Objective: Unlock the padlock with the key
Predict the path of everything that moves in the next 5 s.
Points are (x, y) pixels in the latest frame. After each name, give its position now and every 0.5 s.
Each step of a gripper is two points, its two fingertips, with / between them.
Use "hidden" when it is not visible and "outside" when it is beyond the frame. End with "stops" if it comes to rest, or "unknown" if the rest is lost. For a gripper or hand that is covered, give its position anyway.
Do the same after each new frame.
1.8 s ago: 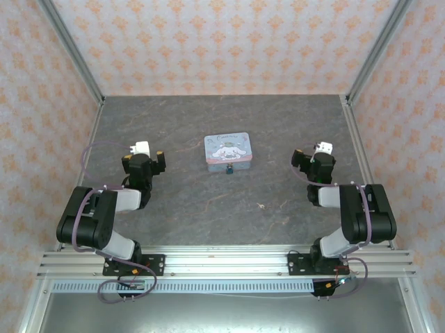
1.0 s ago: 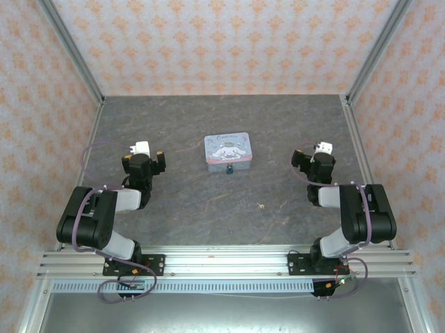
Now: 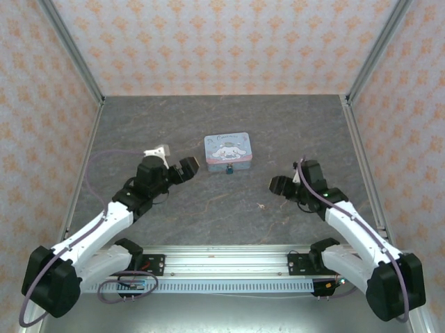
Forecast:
small silver key: (261, 206) (261, 206) hidden (261, 206) (258, 204) (250, 192) (240, 175) (236, 168) stops
robot's left gripper: (175, 168)/(194, 161) (189, 179)/(207, 172) (190, 178)/(208, 172) (190, 178)/(208, 171) (188, 177)/(207, 170) (190, 173)/(207, 166) (216, 161)/(225, 158) (229, 164)/(236, 162) (234, 162)/(234, 162) stops
robot's right gripper: (273, 184)/(287, 189) (265, 207)/(276, 210) (262, 206)/(270, 210) (261, 206)/(267, 209) (263, 206)/(263, 206) (255, 192)/(255, 192) (245, 169)/(245, 169) (239, 169)/(239, 169) (238, 169)/(238, 169) (242, 169)/(246, 171) (235, 170)/(237, 171)

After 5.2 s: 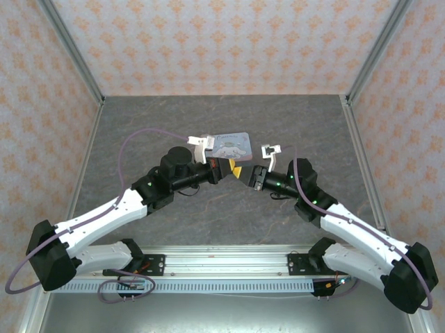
small silver key: (233, 169) (233, 166) (234, 166) (234, 155) (235, 144) (234, 146) (233, 148) (233, 148) (233, 148) (234, 148) (242, 167)
robot's left gripper: (234, 162)/(234, 162) (234, 162)/(234, 162) (227, 161)/(232, 161) (202, 168)/(217, 164) (214, 174)/(229, 170) (222, 176)/(238, 173) (226, 172)/(240, 170) (228, 173)/(238, 172) (227, 172)/(234, 171) stops
robot's right gripper: (235, 170)/(237, 170) (234, 168)/(236, 168) (237, 168)/(237, 168) (247, 159)/(247, 159) (238, 147)/(238, 147) (237, 148)/(237, 149) (236, 152)/(236, 152) (236, 152)/(236, 152) (236, 152)/(236, 152) (236, 154)/(236, 154) (248, 166)/(248, 166)

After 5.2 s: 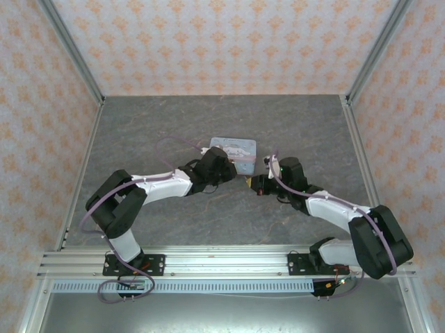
small silver key: (245, 178) (244, 179) (242, 178) (241, 176) (240, 176) (240, 175) (239, 174) (239, 171) (239, 169) (241, 155) (242, 143)
robot's left gripper: (230, 171)/(233, 170) (232, 171)/(235, 169) (234, 170)/(236, 168) (234, 171)/(236, 169) (234, 171)/(236, 169) (234, 171)/(236, 169) (234, 171)/(236, 169) (233, 169)/(235, 167) (236, 168)/(237, 168) (231, 167)/(233, 164) (201, 162)/(219, 152)
robot's right gripper: (249, 181)/(249, 181) (247, 184)/(247, 184) (245, 180)/(245, 180) (244, 179)/(244, 179) (244, 178)/(244, 178) (244, 178)/(244, 178) (243, 177)/(243, 177) (242, 174)/(242, 174) (242, 171)/(242, 171) (247, 169)/(247, 169) (243, 143)/(243, 143)

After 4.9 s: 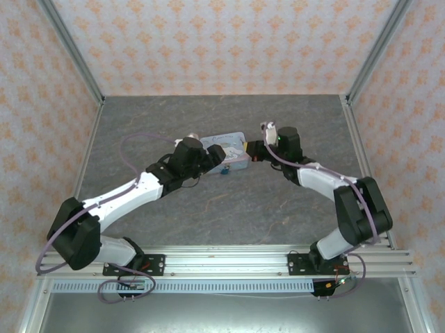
blue and pink cartoon tin box: (224, 153) (224, 153) (224, 153) (224, 153) (224, 153) (224, 156) (226, 164) stops
small blue padlock: (225, 170) (229, 169) (225, 170) (227, 170) (227, 170) (226, 173) (222, 181) (220, 185) (220, 185) (220, 185) hidden
small silver key: (243, 142) (239, 144) (236, 173) (236, 140) (232, 120) (230, 128) (236, 139) (249, 143) (260, 148) (266, 159) (269, 163)
robot's left gripper: (207, 163)/(222, 153) (190, 162)/(211, 156) (197, 168)/(217, 169) (190, 165)/(212, 165) (185, 167)/(207, 164) (185, 168)/(208, 166) (188, 171)/(210, 174) (197, 177)/(215, 187) (207, 187)/(221, 195) (210, 185)/(225, 193) (211, 183)/(225, 189)
robot's right gripper: (246, 145)/(246, 145) (241, 149)/(241, 149) (240, 177)/(240, 177) (242, 133)/(242, 133) (234, 118)/(234, 119) (229, 129)/(229, 129) (239, 146)/(239, 146) (251, 140)/(251, 140) (267, 161)/(267, 161) (271, 167)/(271, 167) (272, 166)/(272, 166)

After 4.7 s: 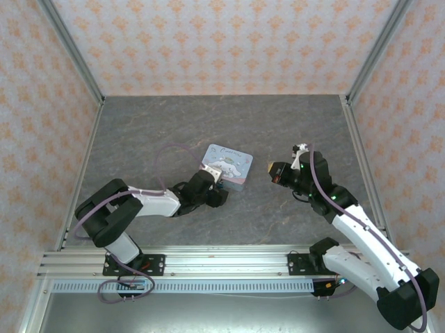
blue and pink cartoon tin box: (226, 167) (227, 166) (228, 166) (229, 165) (232, 166) (234, 168) stops
small silver key: (268, 163) (269, 163) (270, 163) (270, 166) (268, 172) (264, 182) (259, 179) (246, 166) (244, 163) stops
robot's left gripper: (211, 185)/(225, 192) (214, 183)/(226, 188) (216, 182)/(225, 185) (216, 182)/(225, 185) (220, 182)/(225, 184) (223, 183)/(228, 184) (224, 186)/(229, 186) (224, 185)/(229, 185) (224, 183)/(232, 184) (227, 183)/(235, 185) (230, 184)/(237, 185)
robot's right gripper: (271, 167)/(271, 167) (273, 168)/(273, 168) (274, 168)/(274, 168) (274, 168)/(274, 168) (273, 169)/(273, 169) (266, 185)/(266, 185) (261, 183)/(261, 183) (249, 169)/(249, 169) stops

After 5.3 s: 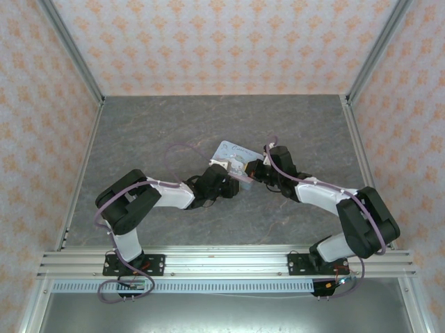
small silver key: (243, 163) (243, 163) (245, 163) (252, 167) (254, 188) (250, 188) (246, 189) (243, 188) stops
robot's right gripper: (246, 168)/(246, 168) (246, 168)/(246, 168) (247, 168)/(247, 169) (256, 167)/(256, 167) (256, 192)/(256, 192) (251, 193)/(251, 193) (247, 191)/(247, 191) (245, 189)/(245, 189) stops

